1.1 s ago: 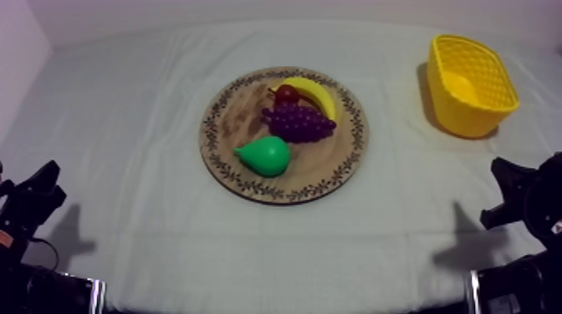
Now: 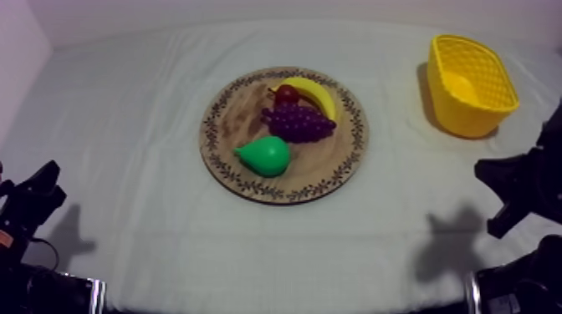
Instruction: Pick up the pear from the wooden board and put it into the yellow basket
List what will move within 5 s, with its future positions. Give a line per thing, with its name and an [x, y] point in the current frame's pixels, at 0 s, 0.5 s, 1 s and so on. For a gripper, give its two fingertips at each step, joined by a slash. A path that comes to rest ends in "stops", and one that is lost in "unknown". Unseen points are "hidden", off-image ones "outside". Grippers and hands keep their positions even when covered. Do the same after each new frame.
robot's right gripper: [482, 162]/[483, 161] [463, 109]/[463, 109] [376, 60]/[376, 60] [292, 64]/[293, 51] [269, 90]/[279, 28] [260, 145]/[271, 80] [263, 166]/[275, 111] [263, 174]/[275, 125] [263, 165]/[274, 129] [264, 104]/[280, 62] outside

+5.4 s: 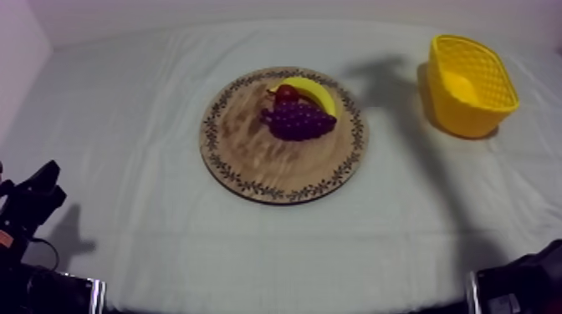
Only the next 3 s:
green pear: hidden [499, 20] [479, 54] [448, 80] stops
robot's right gripper: outside [485, 7]/[514, 7] [466, 53]/[500, 49] [467, 45]/[506, 40] outside [510, 18]/[519, 18] [524, 108]/[525, 108]

